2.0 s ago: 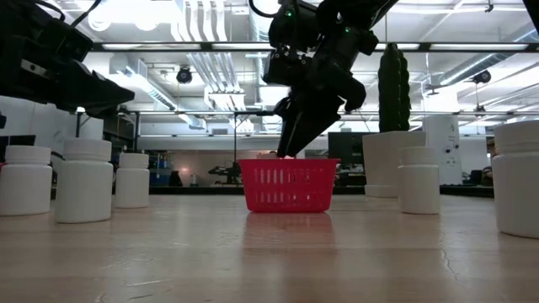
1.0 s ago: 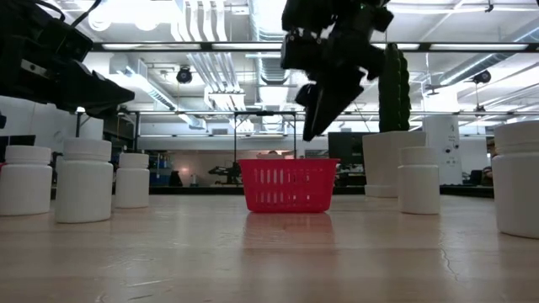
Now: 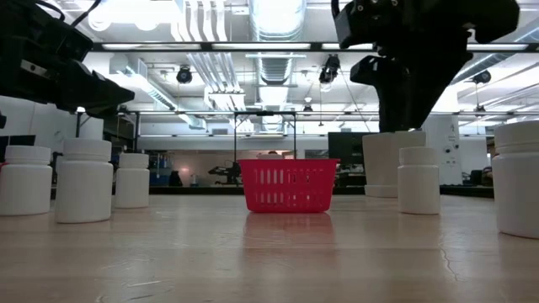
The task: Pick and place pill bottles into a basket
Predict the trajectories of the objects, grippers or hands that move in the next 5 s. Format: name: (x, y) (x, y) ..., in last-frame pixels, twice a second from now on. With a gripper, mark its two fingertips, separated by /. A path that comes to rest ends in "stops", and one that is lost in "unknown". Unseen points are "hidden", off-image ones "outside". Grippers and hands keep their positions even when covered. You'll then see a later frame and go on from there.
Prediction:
white pill bottle: (419, 180) (419, 180) (419, 180) (419, 180) (419, 180) (419, 178) (411, 166) (382, 130) (353, 115) (327, 127) (309, 142)
robot's left gripper: (129, 103)/(129, 103) (129, 104)/(129, 104) (129, 114)/(129, 114) (129, 118)/(129, 118) stops
robot's right gripper: (411, 128)/(392, 131) (411, 102)/(391, 109) (423, 125)/(402, 133) (418, 137)/(398, 143) (422, 164)/(401, 166) (421, 165)/(404, 167) (415, 154)/(399, 157) (383, 110)/(370, 116) (355, 95)/(344, 101) (327, 110)/(318, 114) (310, 126)/(302, 129)

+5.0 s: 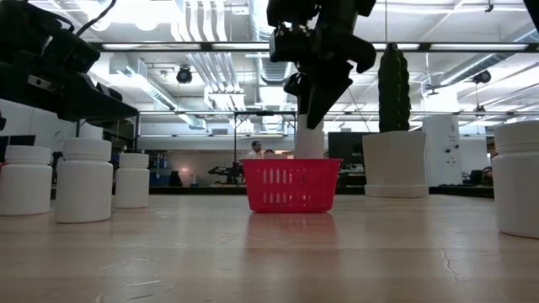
white pill bottle: (309, 142) (302, 144) (306, 159) (305, 163) (305, 168) (305, 173) (304, 177) (303, 181) stops
robot's left gripper: (131, 119)/(131, 119) (131, 120)/(131, 120) (131, 120)/(131, 120) (131, 121)/(131, 121) (131, 122)/(131, 122) (131, 122)/(131, 122) (131, 122)/(131, 122) (131, 122)/(131, 122) (131, 121)/(131, 121) (133, 122)/(133, 122) (138, 107)/(138, 107)
robot's right gripper: (310, 126)/(302, 129) (302, 128)/(296, 130) (305, 142)/(299, 144) (300, 144)/(295, 145) (308, 156)/(302, 156) (305, 155)/(298, 155) (307, 157)/(301, 156) (302, 145)/(296, 145) (306, 140)/(303, 142) (297, 101)/(288, 106) (339, 67)/(322, 79)

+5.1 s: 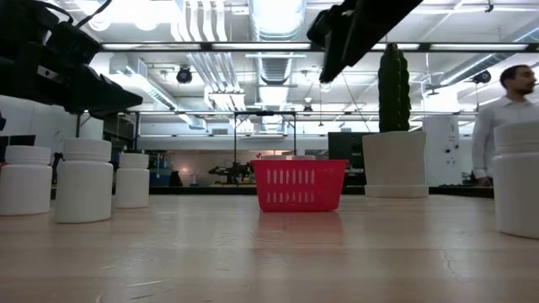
white pill bottle: (531, 179) (531, 179) (531, 179) (531, 179) (532, 179) (536, 179) (537, 179) (477, 159) (400, 134) (323, 109) (320, 134)
robot's right gripper: (348, 65)/(330, 78) (455, 88)/(421, 103) (531, 85)/(474, 103) outside/(507, 109) outside/(486, 116) outside/(498, 147) outside/(512, 163) (537, 138)/(484, 146) (394, 105)/(370, 112) (331, 94)/(317, 98) (315, 128)/(304, 129)

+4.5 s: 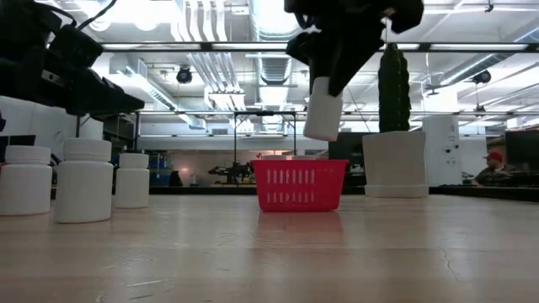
white pill bottle: (323, 109) (320, 134) (317, 158) (314, 178) stops
robot's right gripper: (331, 94)/(317, 98) (315, 128)/(304, 129) (317, 165)/(307, 164) (316, 164)/(305, 162) (318, 164)/(305, 161) (316, 155)/(306, 151) (316, 153)/(306, 150) (307, 126)/(299, 124) (247, 68)/(242, 73) (255, 76)/(248, 82) outside/(319, 7)

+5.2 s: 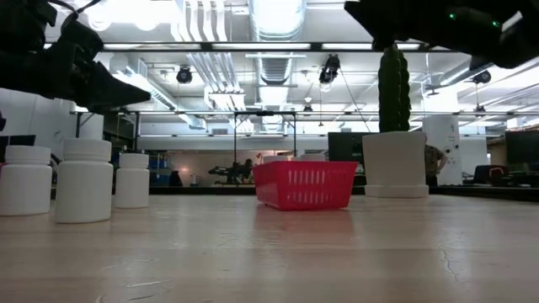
robot's left gripper: (148, 102)/(148, 102) (149, 100)/(149, 100) (148, 99)/(148, 99) (148, 99)/(148, 99) (145, 96)/(145, 96) (136, 104)/(135, 104) (137, 106)/(137, 106) (138, 104)/(138, 104) (141, 101)/(141, 101) (153, 90)/(153, 90) (157, 80)/(157, 80)
robot's right gripper: outside/(343, 5) outside/(374, 4) outside/(398, 13) outside/(408, 13) (419, 36)/(408, 49) (425, 64)/(418, 71) (423, 52)/(422, 53) (419, 67)/(419, 67) (417, 73)/(417, 73) stops

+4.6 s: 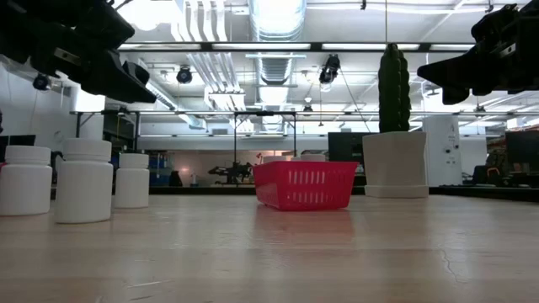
robot's left gripper: (152, 93)/(152, 93) (158, 73)/(158, 73) (148, 76)/(148, 76) (139, 108)/(139, 108) (104, 121)/(104, 121) (97, 110)/(97, 110) (89, 112)/(89, 112) (88, 113)/(88, 113) (90, 111)/(90, 111) (94, 116)/(83, 113) (117, 119)/(76, 110)

